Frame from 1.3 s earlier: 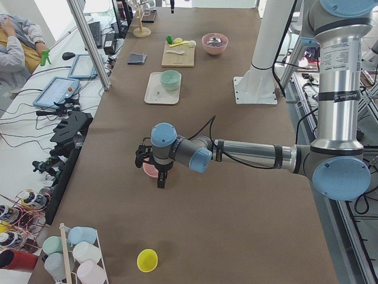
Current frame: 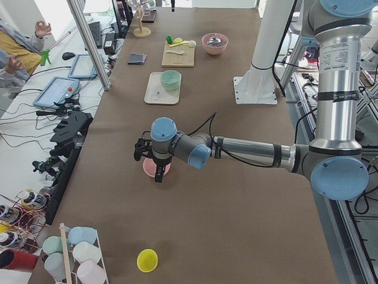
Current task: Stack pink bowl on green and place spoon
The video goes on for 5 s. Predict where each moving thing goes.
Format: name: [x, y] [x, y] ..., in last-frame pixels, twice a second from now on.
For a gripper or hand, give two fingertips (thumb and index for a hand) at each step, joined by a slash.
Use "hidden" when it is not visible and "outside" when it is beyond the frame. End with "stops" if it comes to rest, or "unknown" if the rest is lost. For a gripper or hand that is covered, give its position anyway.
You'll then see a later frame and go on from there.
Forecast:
small pink bowl: [157, 167] [157, 167] [157, 167] [157, 167] [157, 167] [157, 167] [157, 167] [157, 167] [157, 167] [155, 163] [150, 152]
left gripper: [158, 182]/[159, 177] [159, 182]/[160, 177] [158, 181]/[159, 177] [157, 180]/[158, 176] [155, 179]/[156, 175] [147, 180]/[150, 176] [141, 182]/[144, 177] [142, 184]/[146, 179] [143, 186]/[147, 181] [143, 182]/[147, 178] [140, 167]/[145, 163]
right gripper: [173, 12]/[173, 10] [175, 12]/[175, 11] [175, 14]/[175, 13] [175, 17]/[175, 15] [175, 20]/[175, 19] [177, 36]/[177, 34] [179, 49]/[179, 46] [178, 50]/[178, 48] [177, 52]/[177, 50] [175, 52]/[175, 50] [173, 48]/[173, 47]
hand on the left: [15, 55]/[23, 62] [31, 58]/[38, 62] [36, 59]/[42, 63] [40, 60]/[46, 64] [43, 60]/[48, 66] stops
hand on the right: [44, 22]/[50, 24] [54, 34]/[59, 36] [56, 37]/[62, 37] [57, 38]/[63, 37] stops

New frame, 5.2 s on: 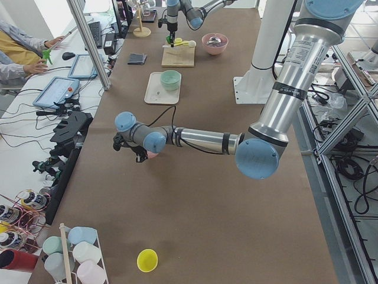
small pink bowl: [149, 149] [145, 102] [156, 74] [168, 73] hidden hidden hidden hidden [171, 76] stops
white spoon: [171, 46] [166, 41] [164, 40] hidden hidden hidden hidden hidden [163, 75] stops
left gripper: [139, 162]/[144, 159] [143, 114]/[147, 111] [155, 83]/[158, 81] [167, 80]/[169, 78] [164, 86]/[167, 84] [160, 92]/[164, 90] [156, 96]/[159, 94] [148, 108]/[151, 106] [138, 146]/[141, 144] [135, 164]/[138, 161] [136, 172]/[139, 168]
right gripper: [172, 47]/[172, 46] [167, 41]/[167, 39] [165, 40]/[165, 38] [164, 37]/[164, 35] [165, 48]/[166, 47] [166, 61]/[168, 59] [165, 58]/[168, 56] [162, 36]/[166, 34] [167, 18]/[168, 16] [169, 11]/[169, 9] [169, 10]/[169, 9]

